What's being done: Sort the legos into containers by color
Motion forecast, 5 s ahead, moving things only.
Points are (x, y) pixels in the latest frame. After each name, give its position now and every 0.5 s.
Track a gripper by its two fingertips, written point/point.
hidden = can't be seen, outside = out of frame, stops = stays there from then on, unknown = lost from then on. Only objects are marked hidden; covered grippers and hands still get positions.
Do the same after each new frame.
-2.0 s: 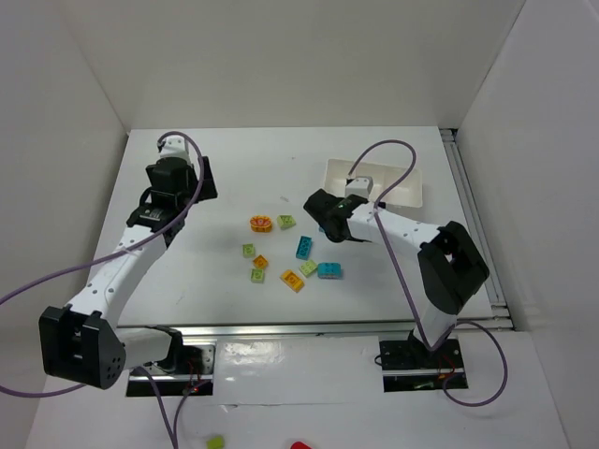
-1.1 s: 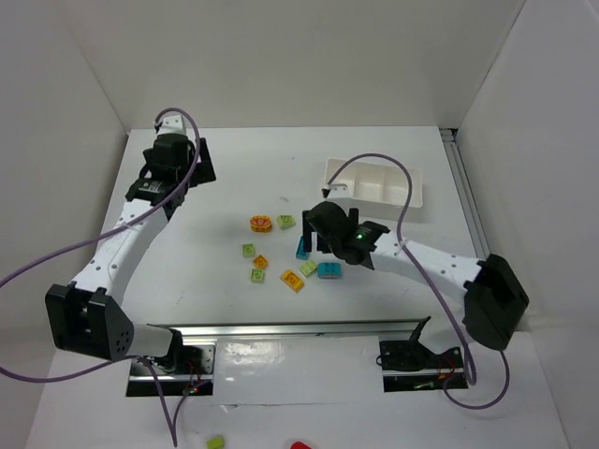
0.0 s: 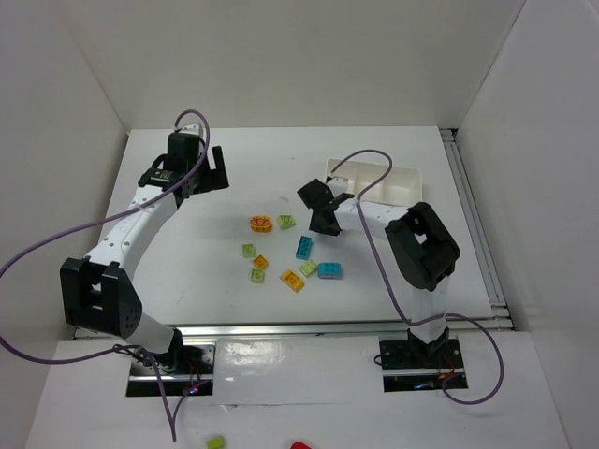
long teal brick: (303, 247) (303, 247) (303, 247) (303, 247) (303, 247) (302, 248) (304, 219) (336, 178) hidden (344, 176) (344, 176)
robot's left gripper: (193, 185)/(224, 180) (197, 188)/(227, 184) (198, 187)/(228, 184) (198, 191)/(229, 188) (196, 191)/(227, 188) (195, 191)/(226, 188) (195, 191)/(226, 188) (197, 193)/(228, 190) (200, 195)/(231, 193) (206, 198)/(237, 196) (207, 199)/(238, 197)
robot's right gripper: (320, 227)/(329, 229) (338, 192)/(348, 195) (350, 175)/(360, 179) (335, 172)/(359, 178) (297, 220)/(327, 219) (294, 249)/(313, 248) (298, 219)/(308, 219) (334, 160)/(351, 164) (327, 208)/(357, 210) (322, 269)/(351, 265) (326, 284)/(354, 277)

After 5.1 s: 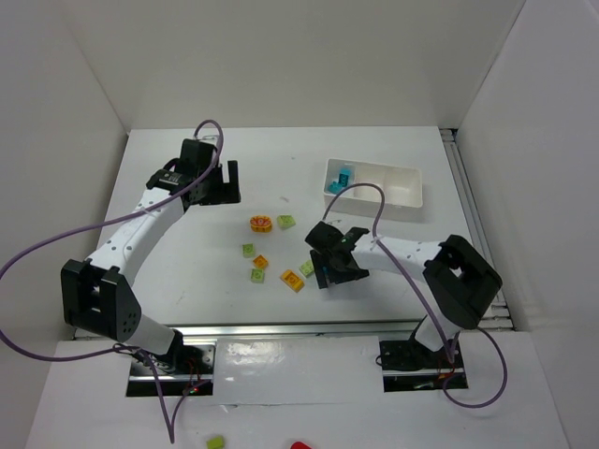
white three-compartment tray: (373, 188) (373, 188) (373, 188) (373, 188) (373, 188) (373, 188) (373, 188) (345, 184) (296, 182) stops
small teal brick: (334, 186) (334, 186) (334, 186) (334, 186) (334, 185) (333, 184) (333, 184) (306, 183) (263, 180) stops
long teal brick: (344, 176) (344, 176) (344, 176) (344, 176) (345, 176) (346, 175) (346, 175) (319, 173) (273, 171) stops
wide teal brick: hidden (338, 253) (341, 249) (343, 203) (342, 184) (341, 190) (341, 190) (314, 188) (268, 186) stops
robot's left gripper: (207, 199)/(238, 197) (207, 199)/(238, 197) (209, 196)/(239, 194) (207, 194)/(238, 192) (205, 197)/(236, 195) (209, 199)/(240, 197) (211, 199)/(242, 198) (211, 199)/(242, 198) (210, 199)/(241, 198) (215, 205)/(244, 203) (217, 240)/(244, 236)
robot's right gripper: (328, 284)/(355, 277) (333, 260)/(359, 255) (334, 249)/(345, 247) (341, 182)/(352, 183) (329, 175)/(356, 177) (412, 153)/(435, 168) (416, 170)/(432, 190) (368, 163)/(385, 177) (319, 178)/(338, 185) (336, 172)/(364, 177) (295, 250)/(320, 241)

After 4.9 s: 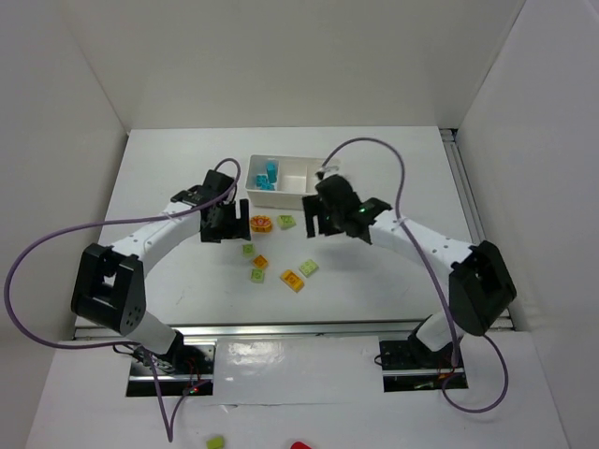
long orange brick: (292, 280) (292, 280) (293, 280) hidden (297, 183) stops
rounded orange patterned brick: (261, 224) (261, 224) (261, 224) (261, 224) (261, 224) (261, 224) (261, 223) (263, 211) (292, 179) (296, 176) (295, 174)
robot's left gripper: (220, 240)/(247, 238) (203, 235)/(232, 229) (197, 232)/(226, 225) (208, 224)/(237, 221) (227, 229)/(256, 228) (245, 224)/(272, 222) (248, 224)/(269, 223) (249, 213)/(270, 213) (278, 169)/(299, 168) (269, 175)/(296, 175) (218, 185)/(248, 183)
robot's right gripper: (308, 229)/(333, 224) (283, 285)/(301, 271) (288, 283)/(296, 275) (292, 180)/(302, 177) (281, 178)/(307, 173) (330, 156)/(359, 157) (337, 174)/(366, 175) (337, 176)/(366, 177) (344, 174)/(374, 176) (327, 222)/(357, 219) (300, 280)/(323, 266)

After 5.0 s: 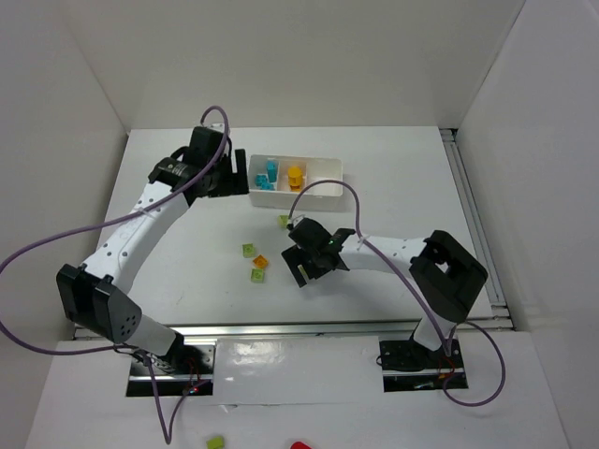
lime green brick: (308, 268) (308, 268) (309, 268) (315, 274) (319, 241) hidden (318, 176) (326, 179) (328, 180) hidden (328, 180)
small lime green brick: (257, 275) (257, 275) (257, 275) (257, 275) (257, 275) (257, 275) (257, 275) (264, 264) hidden (328, 190) (320, 192)
robot's left gripper: (216, 190)/(246, 187) (212, 253)/(240, 250) (218, 252)/(245, 249) (220, 253)/(246, 250) (226, 256)/(253, 255) (237, 271)/(266, 273) (243, 276)/(266, 277) (258, 266)/(267, 267) (323, 187)/(331, 187) (316, 185)/(337, 187) (278, 197)/(303, 200)
robot's right gripper: (299, 280)/(322, 267) (296, 268)/(314, 258) (303, 259)/(331, 252) (309, 273)/(329, 270) (307, 249)/(318, 247) (324, 175)/(335, 175) (312, 161)/(338, 163) (342, 155)/(371, 159) (384, 170)/(413, 180) (386, 172)/(415, 183) (370, 188)/(398, 195)

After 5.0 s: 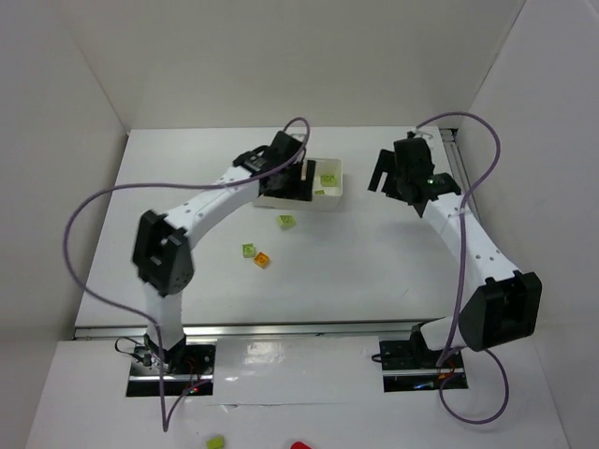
small lime green brick: (248, 250) (248, 250) hidden (241, 239) (240, 236) (269, 198) (303, 177) (323, 189) stops
robot's left gripper: (284, 194)/(310, 197) (230, 254)/(259, 252) (238, 252)/(257, 249) (232, 242)/(259, 237) (234, 235)/(243, 233) (266, 196)/(274, 195) (308, 168)/(317, 168) (293, 177)/(319, 177) (240, 253)/(269, 252) (247, 257)/(265, 256) (260, 218)/(271, 217)
robot's right gripper: (374, 184)/(403, 192) (317, 233)/(345, 230) (305, 238)/(333, 233) (306, 238)/(333, 233) (305, 237)/(333, 232) (321, 221)/(350, 220) (364, 198)/(394, 211) (349, 209)/(378, 218) (323, 221)/(352, 224) (321, 222)/(351, 225) (325, 218)/(355, 221)

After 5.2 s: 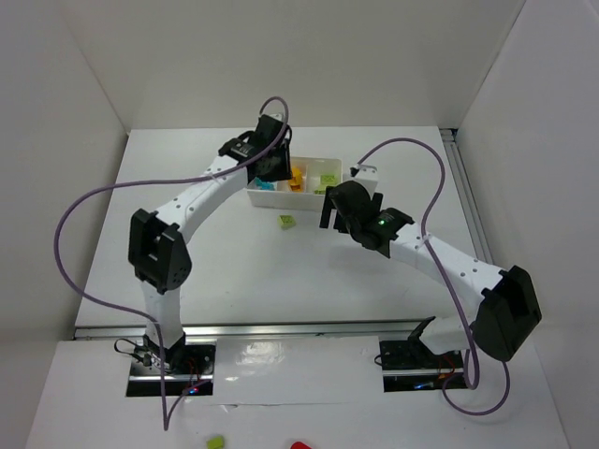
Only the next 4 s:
robot's left gripper: (278, 178)/(288, 177) (277, 175)/(302, 174) (206, 145)/(236, 138) (197, 168)/(226, 161) (194, 173)/(223, 167) (197, 174)/(226, 168) (197, 175)/(226, 168) (200, 197)/(228, 191) (198, 197)/(226, 191)
robot's right gripper: (327, 216)/(357, 219) (328, 217)/(358, 222) (285, 232)/(313, 236) (261, 215)/(286, 225) (267, 211)/(289, 223) (282, 214)/(297, 222) (302, 226)/(313, 230) (329, 173)/(341, 177) (315, 167)/(344, 172)

